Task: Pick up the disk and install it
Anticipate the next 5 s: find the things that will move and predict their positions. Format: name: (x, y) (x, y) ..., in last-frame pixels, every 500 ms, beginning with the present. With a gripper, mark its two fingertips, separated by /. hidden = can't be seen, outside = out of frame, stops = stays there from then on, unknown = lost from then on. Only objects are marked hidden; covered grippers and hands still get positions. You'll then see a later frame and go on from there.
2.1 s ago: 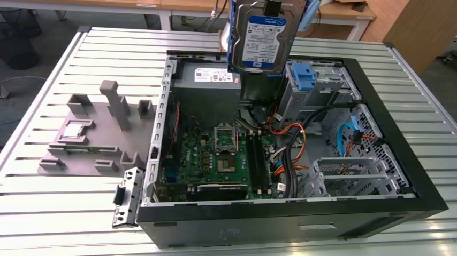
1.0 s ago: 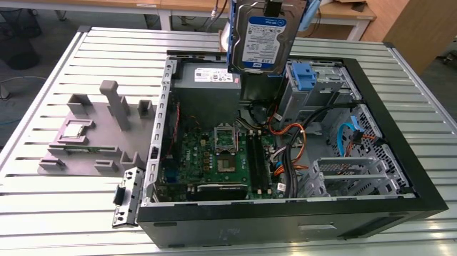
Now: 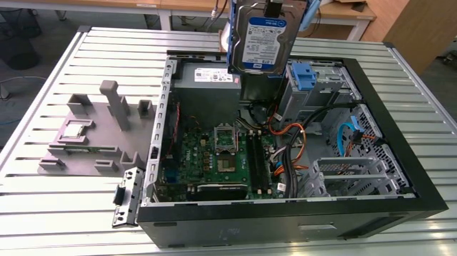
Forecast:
hard disk in blue caddy: (264, 36) (264, 36) (265, 37) (265, 38) (266, 40) (266, 42) (267, 44) (268, 45) stops
gripper: (268, 6)/(269, 15) (268, 7)/(269, 16) (268, 7)/(269, 16) (268, 8)/(270, 17) (269, 9)/(270, 18) (270, 11)/(271, 20) (270, 14)/(272, 23) (271, 15)/(272, 24) stops

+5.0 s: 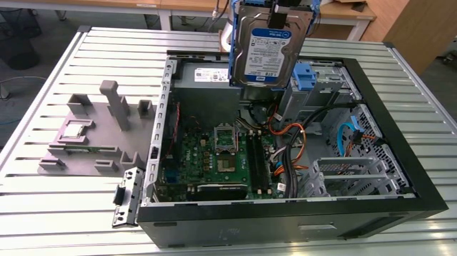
hard disk in blue caddy: (268, 48) (269, 48) (269, 49) (270, 50) (270, 51) (270, 52) (271, 53) (271, 56) stops
gripper: (271, 17)/(273, 27) (272, 17)/(273, 27) (272, 18)/(273, 27) (272, 18)/(274, 28) (272, 18)/(274, 28) (272, 19)/(274, 29) (273, 22)/(275, 32) (274, 25)/(276, 35) stops

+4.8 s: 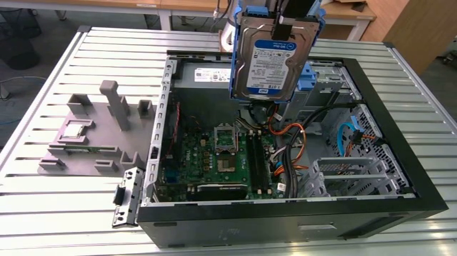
hard disk in blue caddy: (272, 58) (272, 59) (272, 61) (274, 66) (275, 71) (277, 77) (278, 81) (279, 85) (281, 89) (282, 92) (283, 95)
gripper: (275, 28)/(277, 38) (275, 28)/(277, 38) (276, 30)/(278, 40) (277, 34)/(279, 44) (278, 39)/(281, 50) (280, 45)/(283, 57) (282, 51)/(285, 64) (284, 56)/(286, 69) (285, 61)/(288, 75) stops

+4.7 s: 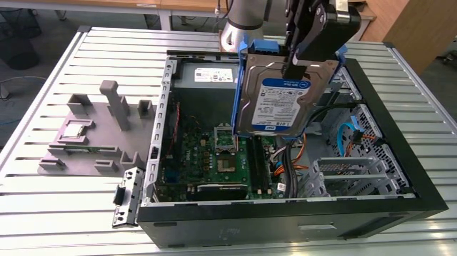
hard disk in blue caddy: (282, 94) (284, 96) (287, 98) (289, 100) (291, 102) (296, 105) (301, 107) (303, 108) (304, 108) stops
gripper: (286, 62)/(288, 76) (286, 65)/(289, 79) (287, 68)/(290, 83) (289, 72)/(292, 87) (292, 72)/(295, 87) (300, 73)/(303, 88) (305, 77)/(309, 92) (306, 77)/(310, 93) (306, 78)/(310, 93) (309, 78)/(314, 93) (313, 78)/(318, 93)

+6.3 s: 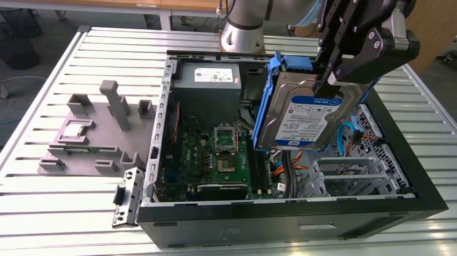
hard disk in blue caddy: (311, 108) (311, 108) (313, 108) (313, 108) (313, 107) (315, 107) (316, 107) (316, 107) (318, 107) (321, 107) (323, 107)
gripper: (315, 78)/(320, 93) (315, 78)/(320, 93) (317, 78)/(322, 93) (317, 78)/(322, 93) (318, 77)/(322, 93) (318, 77)/(323, 93) (320, 77)/(325, 93) (320, 77)/(325, 93) (323, 77)/(328, 93) stops

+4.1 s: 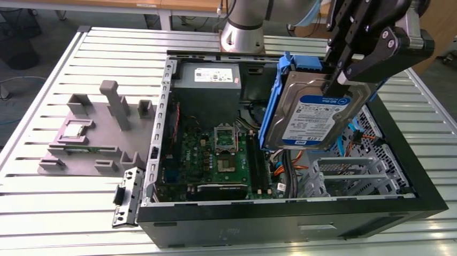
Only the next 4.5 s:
hard disk in blue caddy: (318, 107) (321, 107) (324, 107) (327, 107) (335, 108) (343, 108) (351, 109) (354, 109) stops
gripper: (323, 77)/(328, 93) (323, 77)/(328, 93) (325, 77)/(331, 93) (332, 78)/(338, 93) (341, 78)/(347, 93) (350, 78)/(356, 93) (359, 78)/(366, 94) (362, 78)/(369, 94) stops

